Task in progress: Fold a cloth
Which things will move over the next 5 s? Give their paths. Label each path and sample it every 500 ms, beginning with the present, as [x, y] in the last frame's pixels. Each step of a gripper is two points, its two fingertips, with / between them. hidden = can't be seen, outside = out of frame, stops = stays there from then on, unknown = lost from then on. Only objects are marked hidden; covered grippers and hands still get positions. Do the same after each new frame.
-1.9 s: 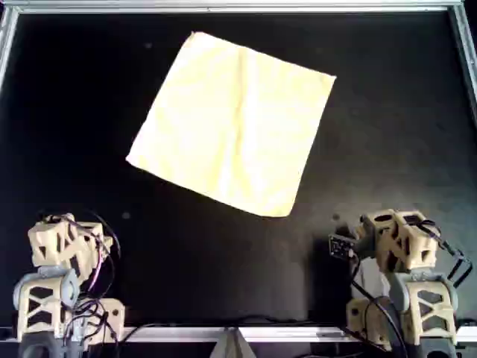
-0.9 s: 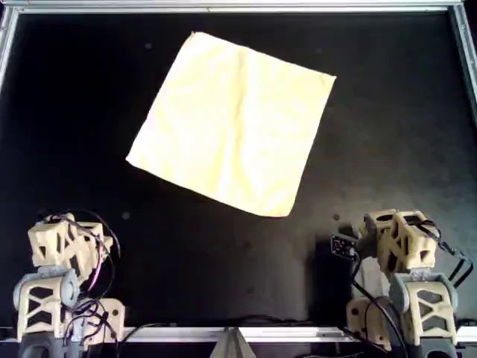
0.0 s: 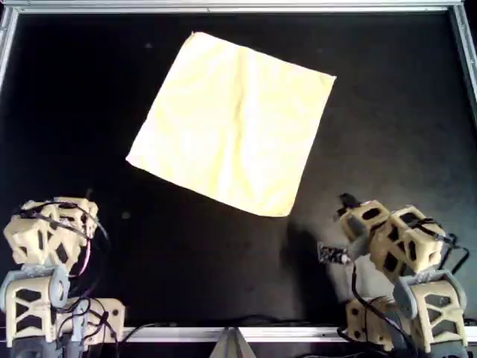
left gripper: [88, 190]/[91, 191] [105, 188]/[108, 189] [115, 181]/[118, 183] [121, 170]/[126, 174] [131, 157]/[138, 163] [136, 151]/[142, 158] [139, 151]/[145, 158] [139, 153]/[145, 160] [139, 155]/[145, 162] [142, 153]/[148, 158] [145, 154]/[148, 157]
right gripper: [338, 215]/[344, 195] [319, 237]/[314, 219] [294, 220]/[287, 206] [285, 213]/[277, 199] [276, 202]/[267, 189] stops

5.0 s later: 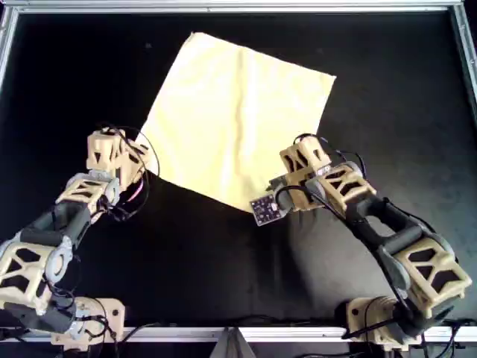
pale yellow cloth: [234, 123] [234, 123] [230, 124] [222, 128] [216, 128] [217, 116] [218, 105] [219, 97] stops
left gripper: [145, 154]/[148, 157] [146, 153]/[149, 156] [146, 160]/[149, 163] [144, 177]/[147, 180] [144, 184]/[147, 187] [148, 149]/[151, 152] [150, 110]/[153, 113] [149, 82]/[152, 85] [145, 76]/[148, 79] stops
right gripper: [276, 202]/[268, 190] [276, 199]/[272, 193] [280, 194]/[279, 191] [290, 185]/[288, 182] [297, 172]/[296, 169] [296, 141]/[295, 138] [289, 108]/[288, 105] [286, 81]/[285, 78] [287, 77]/[287, 74] [286, 78]/[287, 65] [286, 85]/[288, 68]

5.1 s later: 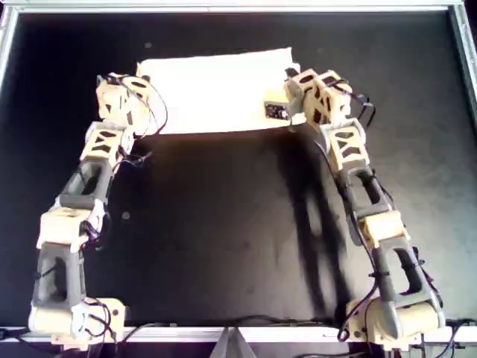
left gripper: [144, 75]/[149, 79] [100, 88]/[106, 91] [63, 127]/[69, 131] [70, 172]/[73, 178] [78, 182]/[81, 188] [88, 175]/[91, 182] [103, 158]/[108, 165] [123, 148]/[128, 156] [136, 134]/[140, 142] [141, 125]/[144, 133] [143, 122]/[146, 128]
right gripper: [286, 87]/[288, 69] [304, 95]/[302, 81] [344, 148]/[339, 132] [356, 185]/[357, 167] [355, 190]/[358, 174] [341, 182]/[343, 167] [312, 163]/[309, 146] [306, 160]/[302, 145] [303, 146]/[299, 132] [296, 131]/[292, 118] [293, 124]/[289, 114]

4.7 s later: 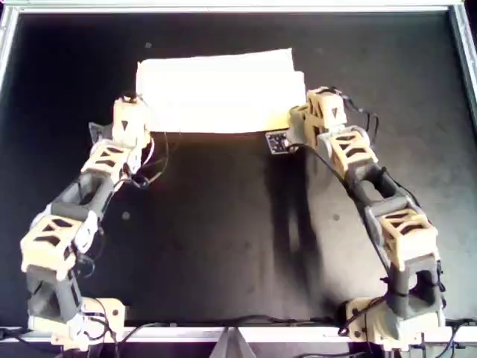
pale yellow cloth: [221, 94] [221, 94] [221, 93] [221, 95] [222, 98] [227, 112] [233, 133] [234, 148] [232, 154] [231, 156] [232, 158]
left gripper: [142, 122]/[145, 130] [143, 122]/[146, 127] [145, 121]/[147, 125] [146, 122]/[148, 125] [148, 126]/[150, 129] [152, 139]/[154, 142] [156, 157]/[158, 160] [156, 173]/[158, 176] [153, 181]/[155, 185] [144, 188]/[147, 193] [128, 192]/[131, 198]
right gripper: [294, 125]/[289, 113] [293, 124]/[289, 115] [293, 122]/[290, 117] [293, 123]/[290, 119] [294, 125]/[292, 121] [299, 139]/[297, 136] [308, 162]/[305, 158] [311, 176]/[309, 172] [312, 181]/[309, 174] [317, 191]/[315, 179] [327, 204]/[327, 188]

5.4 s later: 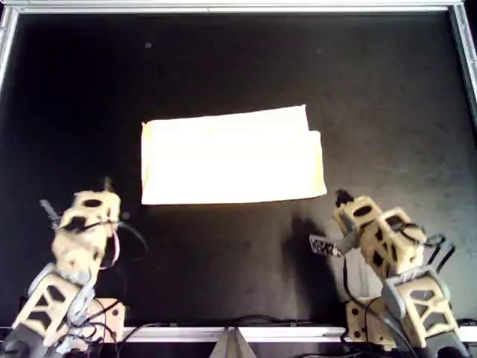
pale yellow cloth: [232, 158] [232, 158] [232, 158] [232, 158] [232, 158] [232, 159] [225, 154] [204, 151] [189, 157] stops
right gripper: [336, 209]/[341, 191] [335, 210]/[339, 193] [326, 206]/[325, 190] [313, 195]/[306, 181] [313, 187]/[305, 177] [313, 182]/[310, 178] [307, 157]/[304, 154] [227, 142]/[225, 139] [168, 167]/[166, 164] [164, 185]/[160, 177] [163, 199]/[156, 189]

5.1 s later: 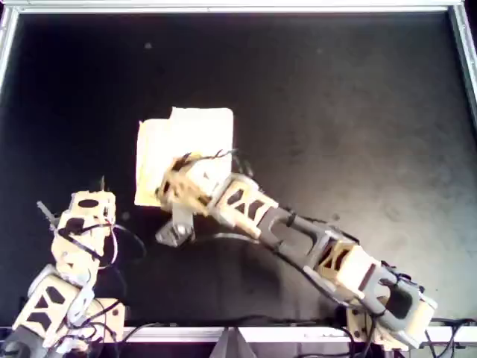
left gripper: [103, 176]/[105, 185] [103, 176]/[105, 185] [103, 176]/[105, 185] [100, 176]/[102, 184] [88, 177]/[90, 185] [80, 194]/[83, 200] [86, 231]/[89, 234] stops
right gripper: [162, 201]/[156, 192] [190, 196]/[183, 188] [252, 142]/[247, 131] [320, 166]/[316, 148] [369, 188]/[373, 171] [378, 192]/[383, 178] [373, 226]/[376, 213] [372, 226]/[375, 216] [371, 226]/[373, 219] stops

